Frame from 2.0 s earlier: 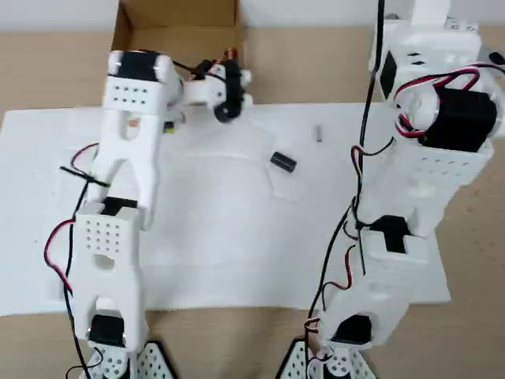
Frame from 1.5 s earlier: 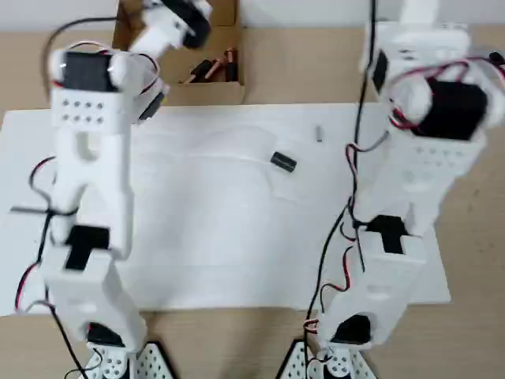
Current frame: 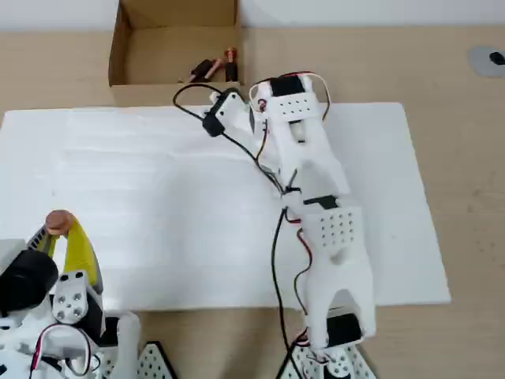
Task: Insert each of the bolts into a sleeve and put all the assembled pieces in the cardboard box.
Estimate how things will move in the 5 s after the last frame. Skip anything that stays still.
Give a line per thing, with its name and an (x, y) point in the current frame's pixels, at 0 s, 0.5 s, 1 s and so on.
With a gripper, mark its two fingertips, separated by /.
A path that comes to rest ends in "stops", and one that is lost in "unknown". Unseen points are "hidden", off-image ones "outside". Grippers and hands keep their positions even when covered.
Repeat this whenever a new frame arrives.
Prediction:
copper bolt: (62, 226) (60, 227) (46, 223) (57, 197) (88, 159) (123, 150) (149, 159) (158, 183) (173, 180) (185, 181) (195, 187)
black sleeve: hidden hidden hidden hidden hidden hidden (196, 210) (206, 201) (209, 200) stops
left gripper: (51, 220)/(69, 214) (50, 223)/(68, 216) (30, 220)/(51, 210) (36, 193)/(59, 183) (67, 153)/(88, 144) (103, 141)/(123, 132) (130, 149)/(151, 142) (141, 172)/(163, 169) (156, 168)/(177, 166) (166, 168)/(188, 167) (177, 172)/(200, 172)
right gripper: (278, 172)/(291, 150) (283, 169)/(293, 153) (293, 149)/(302, 137) (277, 161)/(288, 150) (243, 203)/(256, 190) (209, 213)/(223, 199) (190, 213)/(206, 198) (196, 207)/(213, 190) (199, 207)/(215, 190) stops

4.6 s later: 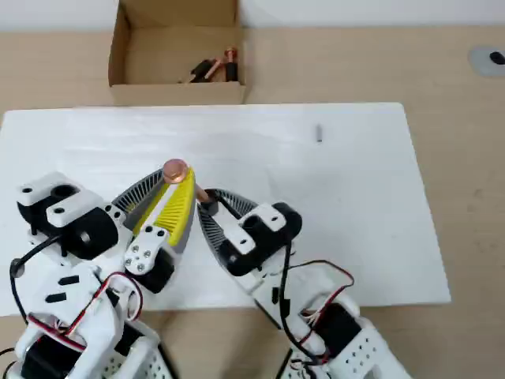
copper bolt: (187, 182) (194, 186) (193, 183) (196, 181) (196, 178) (201, 183) (203, 186) (202, 185) (208, 189) (210, 205) (226, 136)
black sleeve: (208, 200) (210, 201) (210, 201) (212, 203) (212, 203) (214, 205) (214, 205) (212, 206) (212, 207) (211, 208) (235, 163)
left gripper: (167, 169)/(190, 167) (176, 172)/(199, 171) (177, 168)/(198, 168) (180, 164)/(201, 165) (181, 162)/(202, 163) (186, 166)/(207, 168) (187, 170)/(208, 171) (187, 170)/(207, 172) (197, 178)/(215, 182) (178, 205)/(215, 213) (71, 189)/(101, 185)
right gripper: (198, 205)/(215, 189) (200, 206)/(216, 189) (200, 208)/(216, 191) (202, 210)/(217, 193) (203, 211)/(218, 193) (205, 212)/(220, 194) (204, 212)/(219, 195) (204, 213)/(219, 196) (204, 213)/(220, 198) (204, 213)/(220, 198) (217, 143)/(236, 128)

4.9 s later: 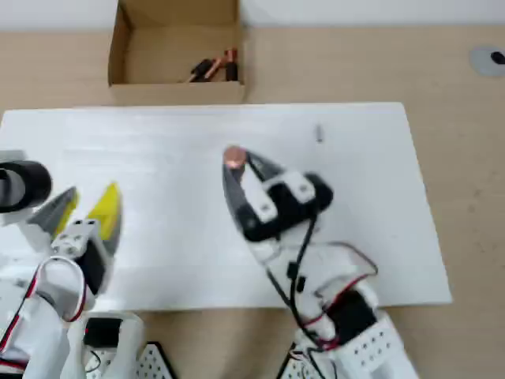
copper bolt: (234, 159) (204, 73) hidden hidden hidden (188, 63) (178, 59) (188, 64) (193, 66) stops
black sleeve: (235, 163) hidden hidden hidden hidden (186, 64) (176, 60) (186, 65) (190, 67) stops
left gripper: (76, 188)/(114, 182) (58, 199)/(64, 198) (57, 224)/(62, 224) (62, 228)/(67, 228) (66, 231)/(72, 231) (66, 231)/(72, 231) (66, 231)/(72, 231) (64, 236)/(70, 236) (62, 244)/(68, 244) stops
right gripper: (224, 166)/(245, 151) (192, 73)/(208, 61) (171, 43)/(185, 34) (175, 57)/(189, 49) (179, 70)/(193, 62) (178, 70)/(201, 57) (183, 74)/(207, 60) (205, 87)/(226, 76) (234, 123)/(248, 116) (263, 191)/(274, 186) (282, 207)/(290, 204)

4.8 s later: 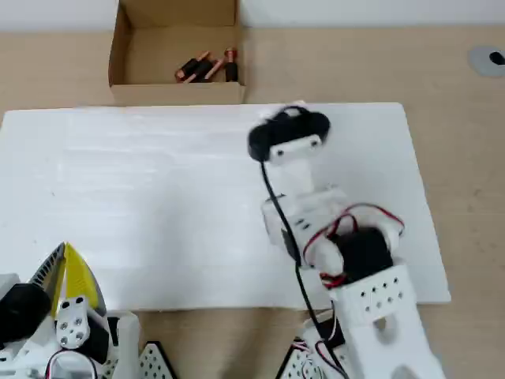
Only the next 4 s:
right gripper: (281, 212)/(290, 208) (284, 200)/(290, 198) (284, 221)/(290, 220) (284, 226)/(290, 225) stops

